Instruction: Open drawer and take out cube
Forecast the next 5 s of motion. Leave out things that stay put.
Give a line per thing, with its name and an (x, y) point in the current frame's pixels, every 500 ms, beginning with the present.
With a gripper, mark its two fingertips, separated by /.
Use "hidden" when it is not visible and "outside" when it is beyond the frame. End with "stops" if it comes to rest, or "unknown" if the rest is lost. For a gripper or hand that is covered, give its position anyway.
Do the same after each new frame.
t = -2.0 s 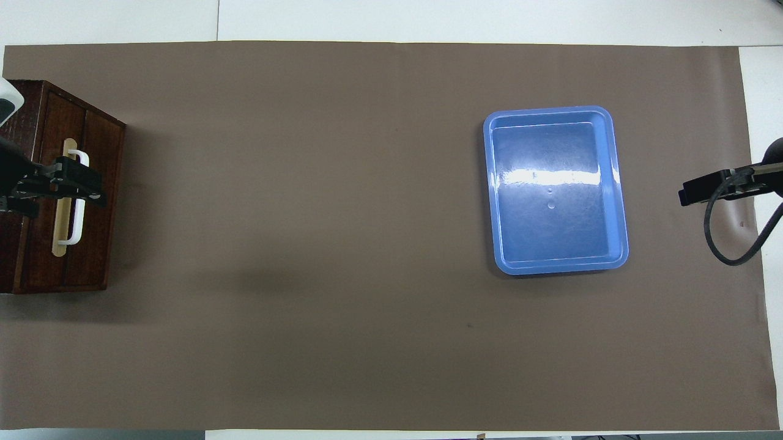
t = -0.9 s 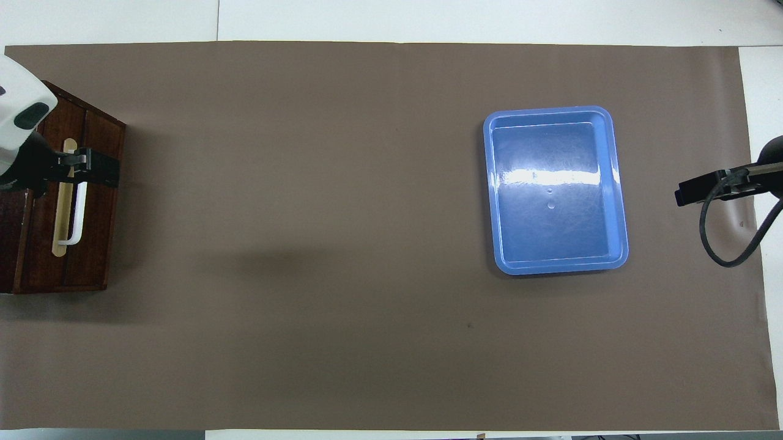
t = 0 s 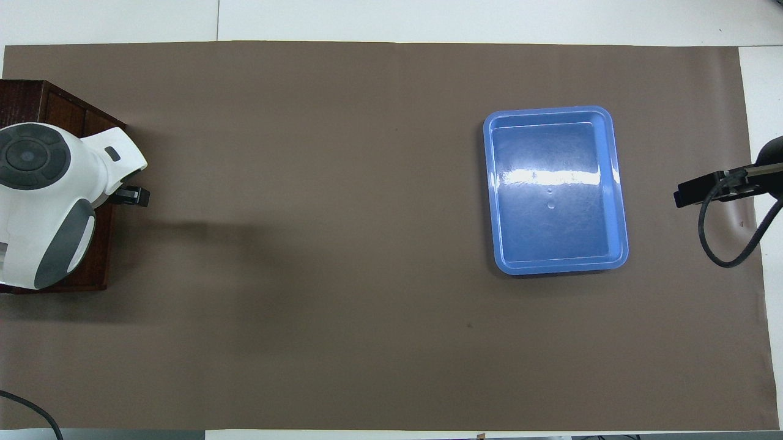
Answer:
wooden drawer with white handle: (27, 191) (36, 191) (89, 191) stops
yellow cube: hidden hidden (92, 214) (93, 214) (93, 214) (93, 214) (93, 214) (90, 213) (77, 207) (120, 208) (207, 214)
robot's left gripper: (130, 197)/(72, 188) (141, 198)/(85, 196) (208, 198)/(156, 196) (212, 200)/(159, 199) (157, 146)/(97, 164) (90, 158)/(32, 177) (114, 184)/(62, 202) (104, 190)/(68, 203) (89, 188)/(58, 200) (116, 172)/(87, 196) (234, 184)/(225, 217)
robot's right gripper: (744, 189)/(681, 198) (736, 198)/(672, 198) (675, 224)/(616, 202) (649, 238)/(596, 205) (648, 238)/(596, 204) (631, 242)/(586, 199) (581, 241)/(550, 189) (523, 240)/(503, 185) (472, 240)/(458, 186) (447, 241)/(435, 187) (419, 241)/(410, 186)

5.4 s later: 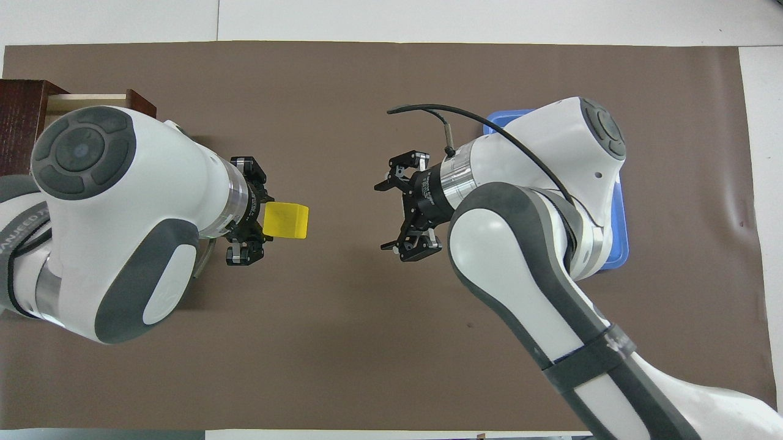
wooden drawer with white handle: (94, 191) (94, 191) (94, 191) (94, 191) (94, 191) (94, 191) (94, 191) (94, 191) (94, 191) (88, 191) (66, 191)
yellow cube: (285, 220) (287, 224) (294, 231) (296, 233) (294, 233) (295, 233) (297, 233) (298, 233) (311, 224) (397, 185) (470, 175)
robot's left gripper: (266, 200)/(265, 233) (269, 206)/(269, 239) (273, 213)/(274, 246) (277, 217)/(278, 249) (276, 217)/(278, 249) (275, 217)/(277, 249) (276, 218)/(278, 250) (273, 214)/(275, 251) (219, 181)/(222, 236) (168, 164)/(168, 214) (113, 161)/(107, 211)
robot's right gripper: (385, 244)/(378, 190) (341, 256)/(334, 203) (314, 260)/(308, 205) (305, 268)/(298, 213) (298, 270)/(292, 216) (303, 268)/(297, 214) (303, 252)/(299, 219) (304, 251)/(300, 218) (312, 243)/(308, 211) (397, 192)/(395, 161) (476, 189)/(470, 160)

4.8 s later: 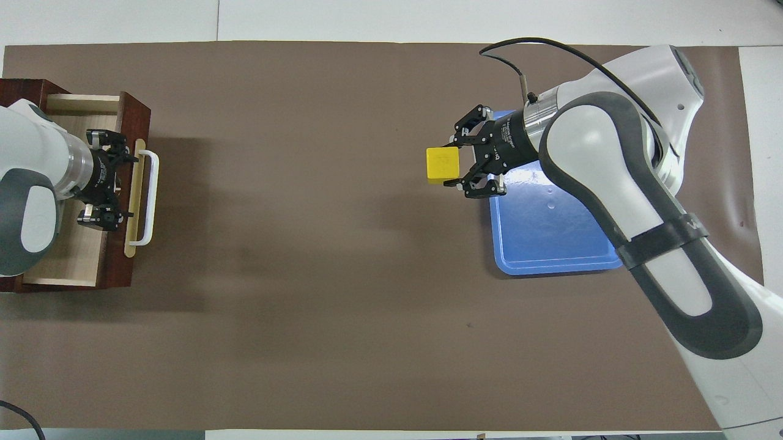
wooden drawer with white handle: (86, 191) (44, 191) (27, 191) stops
yellow cube: (443, 164) (500, 188) (524, 211) (531, 226) stops
robot's left gripper: (131, 160)/(128, 210) (81, 161)/(75, 211) (66, 165)/(57, 215) (78, 177)/(39, 228) (111, 200)/(49, 227) (141, 206)/(78, 219) (122, 207)/(59, 214) (118, 203)/(55, 207) (114, 200)/(50, 201) stops
robot's right gripper: (445, 183)/(440, 153) (503, 205)/(494, 178) (530, 223)/(521, 197) (534, 242)/(525, 217) (538, 245)/(528, 212) (543, 248)/(530, 206) (567, 238)/(551, 187) (627, 218)/(592, 168) (710, 196)/(648, 184) (763, 175)/(694, 186) (751, 182)/(685, 191)

